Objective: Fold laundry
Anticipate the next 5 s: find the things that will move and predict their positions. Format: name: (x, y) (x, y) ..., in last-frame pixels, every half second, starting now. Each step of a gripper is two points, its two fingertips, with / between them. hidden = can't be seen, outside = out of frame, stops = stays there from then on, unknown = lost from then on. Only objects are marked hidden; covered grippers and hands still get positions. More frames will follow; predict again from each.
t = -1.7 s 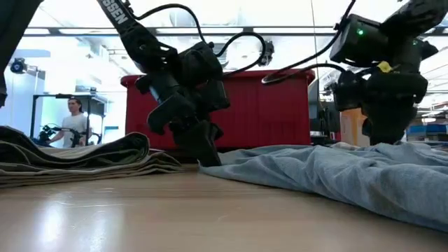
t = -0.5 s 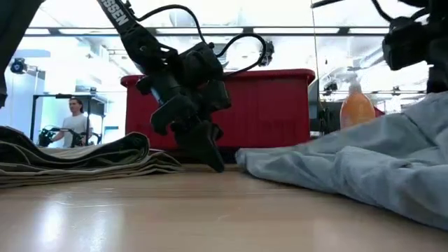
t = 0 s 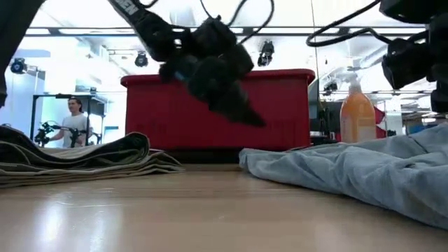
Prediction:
gray garment: (372, 173) (360, 180) (347, 184) (343, 182) (343, 182) (344, 182) (343, 182) (344, 182) (340, 184) stops
left gripper: (260, 127)/(265, 125) (233, 145)/(240, 144) (204, 160)/(211, 158) (195, 159)/(205, 157) (196, 159)/(207, 157) (196, 159)/(207, 157) (195, 158)/(204, 157) (194, 157)/(201, 156) (191, 160)/(199, 159) (204, 143)/(209, 143) (260, 120)/(267, 117)
right gripper: (443, 135)/(447, 138) (391, 110)/(398, 120) (331, 96)/(339, 112) (275, 137)/(282, 142) (273, 148)/(280, 150) (285, 150)/(291, 151) (293, 144)/(300, 146) (267, 112)/(271, 118) (273, 109)/(292, 113) (300, 102)/(327, 99) (331, 120)/(359, 114)

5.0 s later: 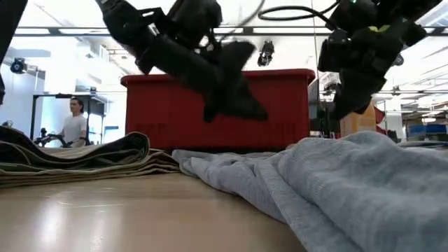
gray garment: (337, 185) (324, 186) (313, 187) (306, 186) (305, 186) (305, 186) (305, 186) (307, 186) (310, 186) stops
left gripper: (260, 120)/(267, 117) (216, 150)/(236, 143) (190, 166)/(217, 157) (214, 144)/(230, 138) (242, 138)/(252, 134) (235, 152)/(247, 148) (230, 160)/(242, 156) (227, 165)/(240, 161) stops
right gripper: (331, 120)/(359, 114) (343, 125)/(359, 122) (350, 130)/(359, 130) (346, 135)/(359, 137) (376, 141)/(389, 143) (396, 154)/(409, 155) (406, 160)/(419, 161) (414, 160)/(426, 161) (419, 147)/(433, 148) (418, 143)/(438, 144) (403, 153)/(430, 155)

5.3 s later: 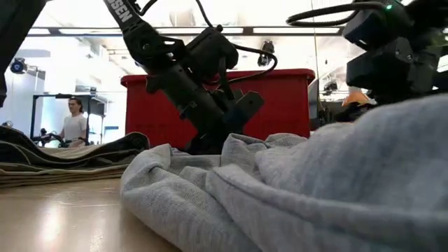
right gripper: (389, 162)/(415, 163) (393, 166)/(412, 167) (407, 161)/(422, 162) (408, 152)/(422, 153) (395, 131)/(410, 129) (393, 123)/(421, 124) (394, 119)/(436, 124) (355, 132)/(381, 128) (333, 156)/(362, 157) (332, 159)/(345, 160) (346, 148)/(358, 149)

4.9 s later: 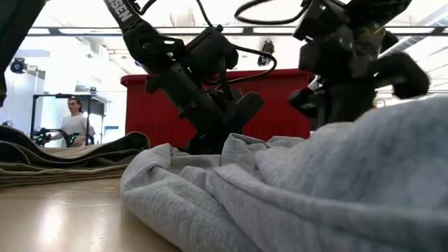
right gripper: (334, 150)/(345, 152) (395, 138)/(410, 138) (420, 148)/(435, 148) (351, 141)/(362, 142) (311, 141)/(319, 143) (312, 150)/(321, 151) (315, 155)/(325, 157) stops

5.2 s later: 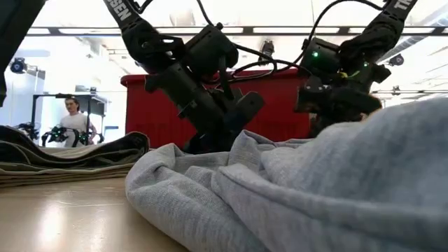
gray garment: (315, 185) (315, 185) (318, 186) (326, 187) (336, 189) (336, 189) (336, 189) (336, 189) (342, 189) (343, 187) (344, 185)
left gripper: (227, 165)/(240, 161) (231, 163)/(243, 159) (257, 144)/(266, 141) (274, 133)/(280, 130) (271, 139)/(278, 135) (266, 150)/(275, 146) (260, 160)/(270, 156) (250, 163)/(262, 160) (243, 164)/(255, 161) (238, 163)/(249, 160) (240, 124)/(248, 121)
right gripper: (316, 156)/(326, 157) (323, 148)/(333, 149) (320, 151)/(329, 152) (315, 149)/(324, 151) (314, 146)/(322, 147) (332, 141)/(339, 142) (351, 140)/(357, 141) (369, 154)/(379, 155) (365, 156)/(374, 158) (329, 116)/(350, 117) (289, 126)/(314, 124)

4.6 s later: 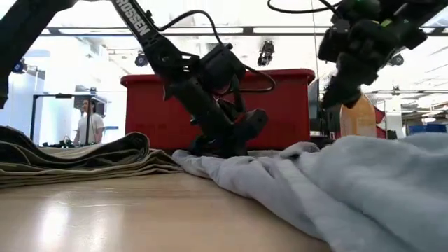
gray garment: (343, 186) (344, 185) (344, 185) (356, 188) (357, 188) (357, 188) (357, 188) (357, 188) (357, 187) (357, 187) (360, 174)
left gripper: (237, 163)/(248, 160) (241, 114)/(248, 111) (221, 140)/(228, 137) (218, 163)/(228, 160) (239, 141)/(246, 137) (221, 127)/(230, 121) (204, 114)/(213, 105) (191, 107)/(200, 96) (182, 110)/(192, 99) (175, 113)/(185, 101) (188, 110)/(198, 99)
right gripper: (322, 108)/(347, 109) (281, 131)/(305, 128) (268, 157)/(297, 157) (286, 158)/(302, 160) (281, 117)/(305, 120) (299, 76)/(328, 83) (317, 35)/(350, 46) (325, 19)/(358, 33) (319, 39)/(344, 53) (318, 50)/(335, 63) outside

